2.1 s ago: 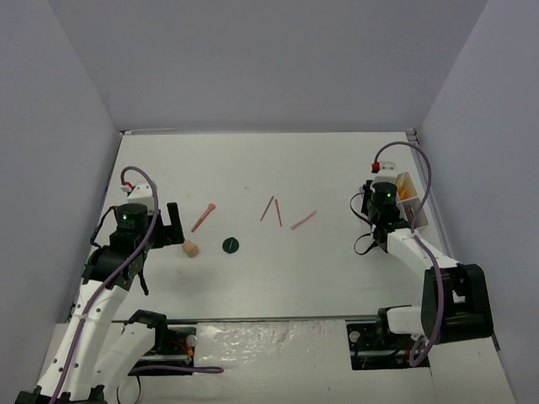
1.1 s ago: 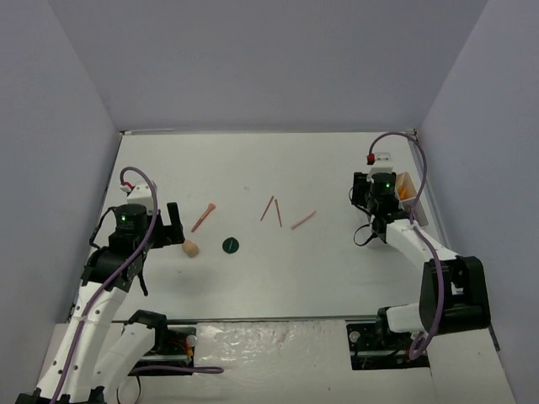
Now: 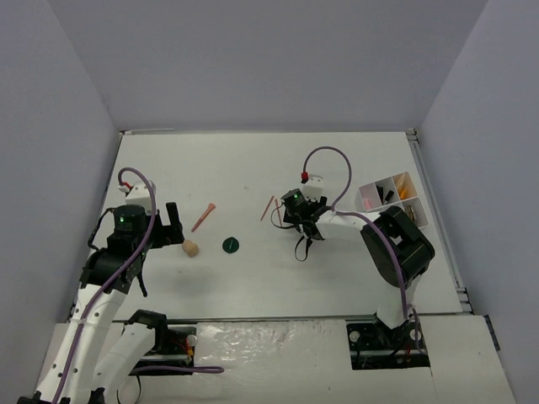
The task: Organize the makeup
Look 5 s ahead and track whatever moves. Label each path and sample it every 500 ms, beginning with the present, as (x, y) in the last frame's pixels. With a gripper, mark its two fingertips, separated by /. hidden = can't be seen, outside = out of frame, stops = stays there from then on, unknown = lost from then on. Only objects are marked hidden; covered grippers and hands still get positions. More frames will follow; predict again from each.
robot's left gripper: (146, 228)/(180, 225) (146, 230)/(180, 227) (146, 229)/(180, 226) (146, 229)/(180, 226) (146, 229)/(180, 226) (146, 229)/(179, 226) (146, 229)/(179, 226) (147, 229)/(180, 226) (170, 218)/(199, 217) (187, 219)/(210, 221) (204, 216)/(207, 216)
robot's right gripper: (293, 214)/(311, 217) (296, 217)/(309, 220) (302, 218)/(304, 219) (312, 196)/(314, 196) (363, 184)/(365, 184) (372, 186)/(374, 186) (371, 188)/(373, 188) (361, 185)/(384, 184) (346, 184)/(378, 183) (346, 197)/(378, 195) (347, 202)/(378, 200)

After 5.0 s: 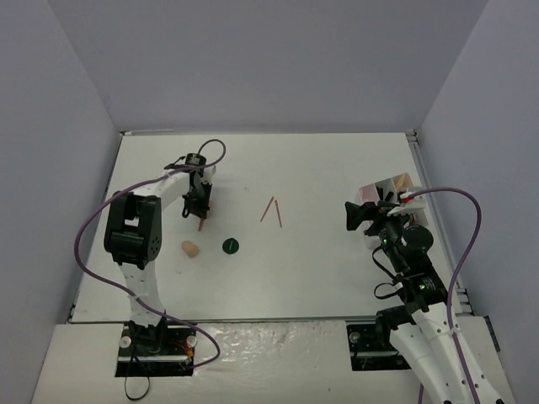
large coral makeup brush: (204, 215) (232, 208) (282, 196) (302, 194) (308, 194) (330, 199) (362, 210) hidden hidden hidden hidden
robot's left gripper: (204, 216)/(207, 216) (233, 207)/(235, 208) (282, 199)/(284, 201) (302, 193)/(304, 195) (308, 197)/(310, 199) (305, 191)/(318, 201) (242, 208)/(270, 217) (176, 216)/(210, 217) (166, 220)/(199, 221) (159, 222)/(193, 222) (157, 223)/(191, 223)
robot's right gripper: (347, 202)/(378, 200) (339, 201)/(369, 198) (321, 195)/(343, 188) (308, 190)/(324, 183) (304, 187)/(312, 184) (313, 186)/(315, 185) (359, 196)/(362, 197) (401, 199)/(405, 200) (405, 198)/(408, 199) (392, 199)/(408, 204) (340, 183)/(358, 183)

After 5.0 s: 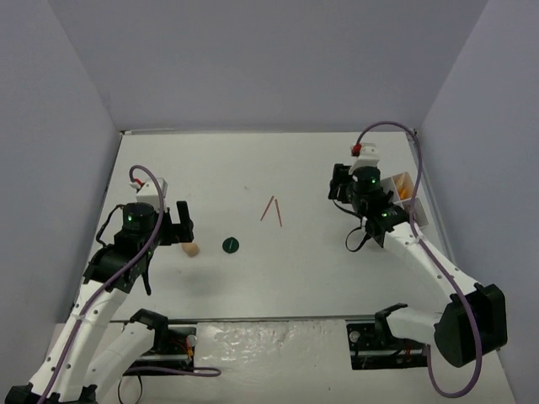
thin coral makeup brush: (278, 212) (278, 212) (278, 212) (278, 212) (278, 212) (287, 212) (303, 210) hidden hidden hidden hidden
robot's right gripper: (334, 183)/(351, 183) (291, 199)/(305, 197) (275, 204)/(285, 202) (276, 209)/(282, 208) (276, 210)/(280, 209) (278, 209)/(279, 209) (318, 199)/(319, 199) (380, 196)/(382, 196) (396, 201)/(398, 202) (402, 206)/(404, 207) (397, 208)/(405, 211)

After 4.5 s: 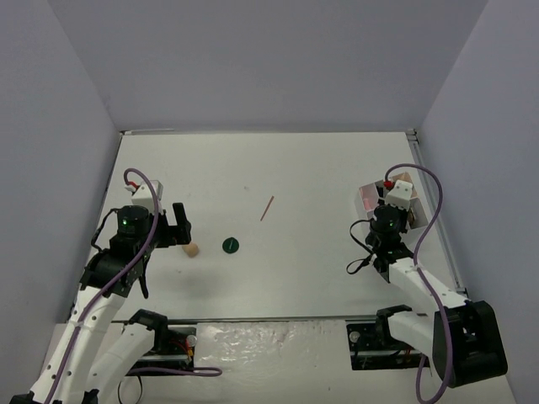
robot's right gripper: (402, 206)/(404, 207) (398, 208)/(404, 210) (367, 192)/(386, 197) (287, 189)/(310, 189) (265, 199)/(282, 200) (265, 203)/(276, 204) (268, 203)/(275, 204) (288, 209)/(290, 209) (361, 189)/(363, 189) (391, 194)/(393, 194) (400, 205)/(402, 205)

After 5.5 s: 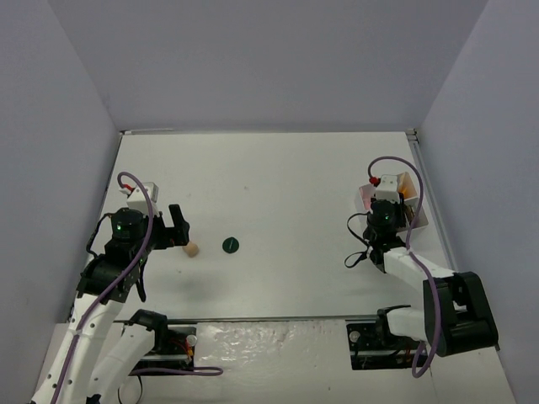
robot's right gripper: (398, 205)/(405, 205) (371, 190)/(390, 191) (271, 214)/(286, 209) (228, 239)/(239, 230) (228, 242)/(235, 235) (238, 241)/(239, 240) (300, 210)/(301, 210) (370, 205)/(372, 205) (382, 210)/(383, 210) (380, 216)/(382, 216) (377, 217)/(387, 217)

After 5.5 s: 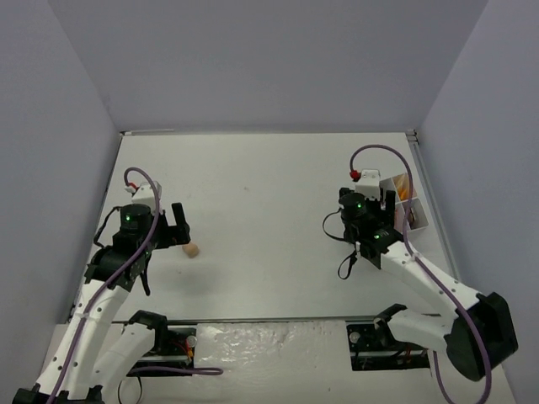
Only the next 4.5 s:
beige makeup sponge: (190, 248) (190, 248) (190, 248) (193, 244) (217, 231) (269, 226) (278, 228) (278, 230) (279, 232) (288, 226)
robot's left gripper: (155, 229)/(188, 226) (168, 245)/(198, 238) (176, 253)/(196, 245) (187, 247)/(194, 244) (216, 228)/(219, 227) (266, 228)/(268, 230) (277, 230)/(278, 232) (275, 234)/(277, 236) (276, 235)/(277, 236) (263, 229)/(278, 246)
robot's right gripper: (358, 204)/(388, 206) (337, 202)/(371, 200) (332, 212)/(365, 208) (330, 214)/(362, 209) (309, 223)/(336, 212) (279, 235)/(293, 219) (271, 241)/(281, 226) (276, 236)/(280, 228) (278, 232)/(279, 230) (292, 225)/(293, 223)

